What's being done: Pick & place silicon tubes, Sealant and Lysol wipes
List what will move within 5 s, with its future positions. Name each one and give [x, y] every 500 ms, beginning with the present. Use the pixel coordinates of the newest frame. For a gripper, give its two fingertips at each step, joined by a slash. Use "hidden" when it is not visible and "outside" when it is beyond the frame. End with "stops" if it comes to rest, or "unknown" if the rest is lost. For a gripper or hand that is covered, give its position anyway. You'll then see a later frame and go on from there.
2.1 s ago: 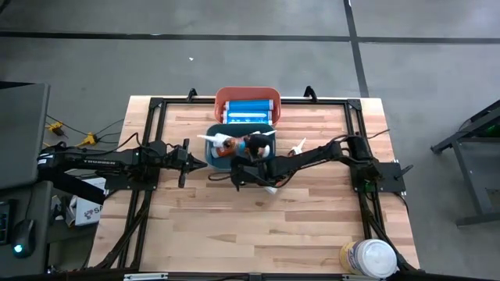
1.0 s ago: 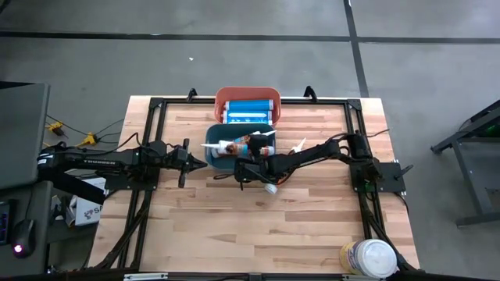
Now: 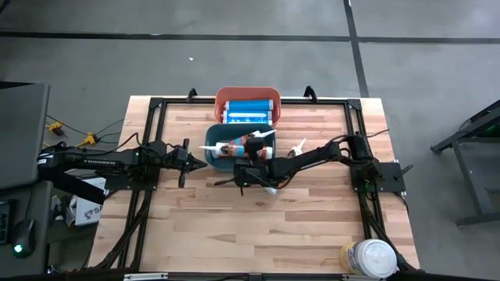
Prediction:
robot's right gripper: [244, 153]/[245, 143] [245, 151]/[247, 141] [246, 155]/[249, 144] [244, 156]/[247, 142] [241, 164]/[244, 148] [263, 187]/[264, 169] [275, 197]/[275, 179] [284, 201]/[282, 183] [291, 191]/[285, 176] [291, 180]/[285, 165] [292, 179]/[284, 165]

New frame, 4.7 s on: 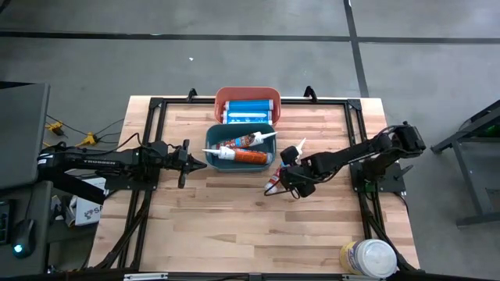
orange sealant tube with white nozzle: [285, 168] [285, 168] [285, 168] [286, 168] [290, 172] [295, 183] [298, 195] [298, 197] [298, 196] [298, 194] [298, 191]
robot's right gripper: [291, 179]/[285, 164] [292, 179]/[285, 165] [292, 173]/[284, 161] [289, 175]/[282, 162] [289, 182]/[283, 168] [287, 196]/[286, 180] [290, 208]/[287, 192] [294, 207]/[291, 192] [294, 205]/[292, 193] [291, 205]/[290, 195] [293, 200]/[292, 190]

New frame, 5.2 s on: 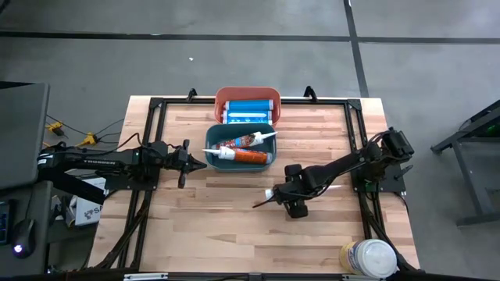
orange sealant tube with white nozzle: [298, 190] [286, 179] [273, 168] [261, 158] [249, 156] [252, 158] [250, 158] [248, 158] [247, 159] stops
robot's right gripper: [291, 199]/[289, 188] [283, 195]/[281, 184] [268, 178]/[267, 168] [255, 163]/[253, 153] [242, 159]/[240, 149] [246, 161]/[244, 151] [245, 160]/[243, 151] [242, 162]/[240, 150] [241, 162]/[238, 147] stops

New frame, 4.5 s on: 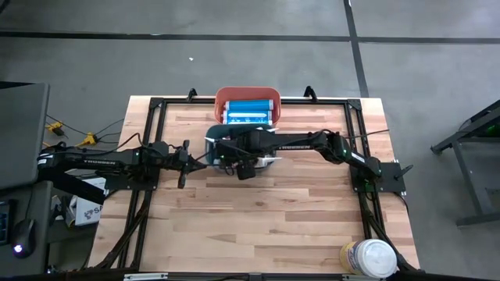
robot's right gripper: [240, 162]/[237, 145] [242, 161]/[239, 143] [253, 176]/[251, 160] [260, 178]/[259, 170] [264, 179]/[264, 178] [279, 167]/[279, 167] [298, 164]/[298, 164] [305, 165]/[305, 165] [307, 164]/[307, 164] [307, 164]/[307, 164] [307, 168]/[307, 168]

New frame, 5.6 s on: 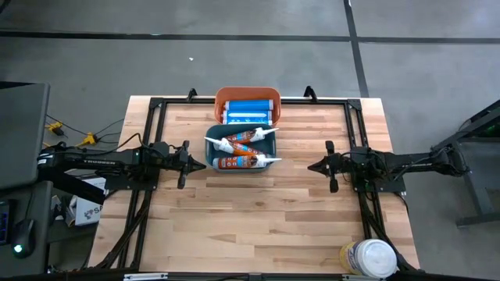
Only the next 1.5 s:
robot's left gripper: [206, 167]/[206, 167] [206, 167]/[206, 167] [205, 166]/[205, 166] [198, 159]/[198, 159]

